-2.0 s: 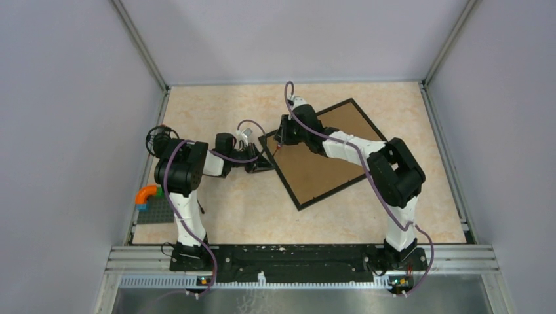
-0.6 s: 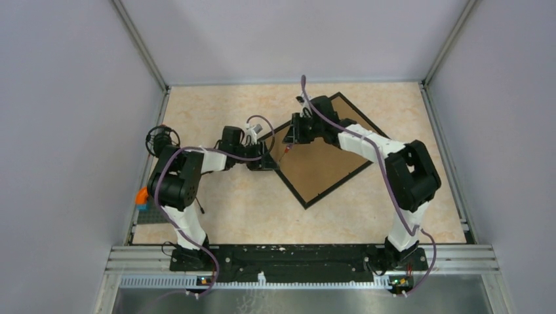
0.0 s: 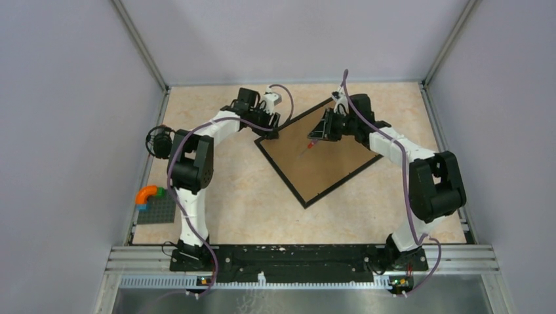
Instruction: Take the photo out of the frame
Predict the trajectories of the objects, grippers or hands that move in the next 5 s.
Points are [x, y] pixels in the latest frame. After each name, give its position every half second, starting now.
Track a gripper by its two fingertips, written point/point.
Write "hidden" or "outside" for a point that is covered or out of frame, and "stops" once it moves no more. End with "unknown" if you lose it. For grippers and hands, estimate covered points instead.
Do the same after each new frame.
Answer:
black picture frame with brown backing: [323, 147] [323, 147] [333, 163] [335, 164] [334, 163] [328, 162] [319, 160] [310, 159] [308, 157] [311, 155] [315, 154]
red-handled screwdriver: [310, 145] [323, 143] [351, 141] [362, 143] [368, 145] [361, 148] [346, 151] [331, 154] [332, 149] [347, 139] [362, 128]
robot's left gripper: [269, 131]/[278, 137] [269, 133]/[271, 135] [275, 173]/[280, 178] [294, 132]/[303, 137] [296, 132]/[302, 135] [288, 128]/[289, 128] [265, 138]/[267, 137] [257, 157]/[263, 155] [260, 164]/[267, 164] [264, 154]/[269, 154] [267, 149]/[272, 148]
robot's right gripper: [309, 135]/[311, 136] [321, 134]/[323, 135] [352, 131]/[354, 132] [364, 133]/[366, 134] [367, 137]/[369, 139] [373, 139]/[375, 141] [368, 135]/[371, 136] [335, 139]/[337, 140] [341, 147]/[343, 148] [361, 142]/[364, 143] [364, 121]/[367, 121]

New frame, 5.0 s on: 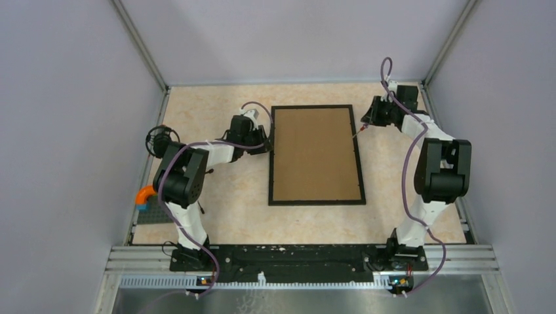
black picture frame with brown backing: [315, 154] [315, 154] [317, 154] [334, 148] [339, 147] [339, 147] [345, 144] [347, 139] stops
red-handled screwdriver: [363, 128] [320, 145] [297, 168] [313, 156] [341, 149] [343, 150] [345, 150] [344, 154] [342, 156] [340, 157] [337, 159]
robot's left gripper: [267, 149]/[273, 148] [265, 162]/[275, 160] [271, 166]/[277, 164] [290, 160]/[292, 158] [280, 151]/[294, 163] [297, 147]/[289, 167] [308, 163]/[302, 171] [316, 161]/[314, 167] stops
robot's right gripper: [364, 120]/[367, 120] [321, 135]/[323, 136] [297, 159]/[299, 160] [315, 146]/[317, 147] [342, 140]/[344, 141] [343, 141]/[345, 142] [346, 141]/[348, 142] [345, 142]/[347, 143] [339, 152]/[341, 153] stops

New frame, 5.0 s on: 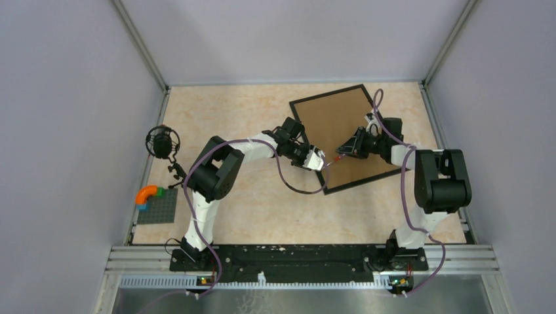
robot's left gripper: [317, 162]/[314, 169] [317, 162]/[314, 169] [317, 162]/[314, 169] [317, 162]/[314, 168] [317, 162]/[315, 168] [312, 165]/[311, 177] [301, 178]/[303, 189] [305, 182]/[306, 185] [311, 178]/[313, 180] stops

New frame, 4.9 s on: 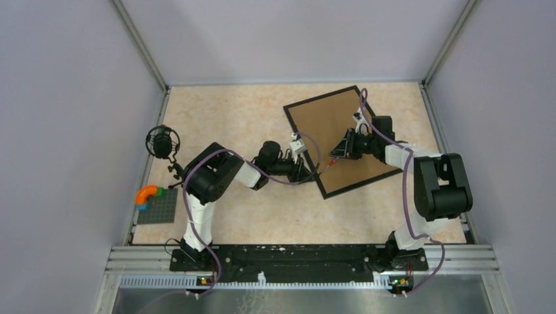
robot's right gripper: [330, 154]/[332, 154] [330, 154]/[331, 155] [321, 154]/[324, 154] [317, 155]/[320, 154] [338, 159]/[340, 160] [338, 155]/[340, 156] [336, 155]/[338, 156] [336, 155]/[338, 155] [338, 153]/[340, 154] [336, 154]/[337, 155] [327, 153]/[329, 153]

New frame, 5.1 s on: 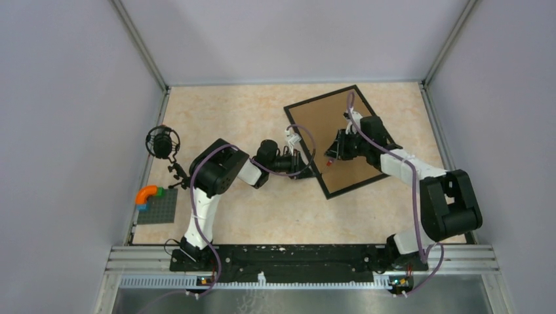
red-handled screwdriver: [330, 162] [327, 163] [334, 167] [334, 166] [334, 165] [334, 161] [333, 145] [327, 152] [326, 160] [331, 160] [338, 162]
robot's left gripper: [315, 174]/[316, 175] [314, 174]/[316, 175] [313, 174]/[315, 175] [314, 174]/[316, 175] [314, 173]/[316, 175] [312, 171]/[316, 175] [320, 140]/[325, 155] [324, 165]/[324, 165] [321, 173]/[321, 173] [315, 167]/[316, 179] [307, 176]/[309, 185]
robot's right gripper: [325, 154]/[327, 154] [322, 155]/[324, 155] [333, 159]/[335, 160] [340, 154]/[342, 155] [337, 156]/[339, 157] [336, 149]/[339, 150] [329, 137]/[330, 137] [326, 146]/[328, 147] [325, 160]/[328, 161] [332, 160]/[333, 161] [340, 166]/[342, 166]

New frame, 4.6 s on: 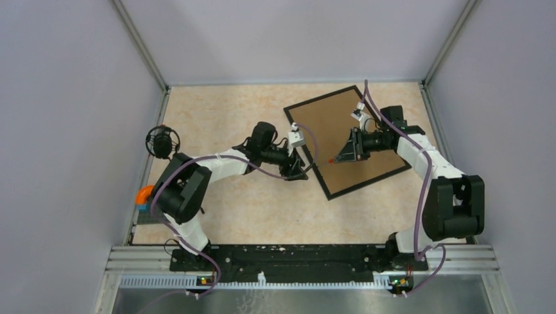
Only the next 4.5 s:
red-handled screwdriver: [333, 160] [340, 163] [343, 166] [341, 167] [340, 167] [338, 166] [334, 166] [332, 166] [330, 155] [328, 143]
robot's left gripper: [306, 167]/[309, 178] [307, 177]/[310, 186] [313, 176]/[316, 184] [316, 175]/[319, 182] [317, 174]/[320, 180] [317, 174]/[320, 178] [317, 174]/[320, 176] [317, 174]/[320, 176] [309, 170]/[313, 173] [299, 162]/[304, 166]
robot's right gripper: [335, 161]/[336, 161] [344, 164]/[345, 165] [346, 164]/[347, 165] [342, 167]/[344, 167] [342, 167]/[343, 168] [339, 167]/[341, 167] [334, 168]/[336, 167] [331, 170]/[333, 168] [332, 157]/[334, 156] [329, 146]/[331, 145]

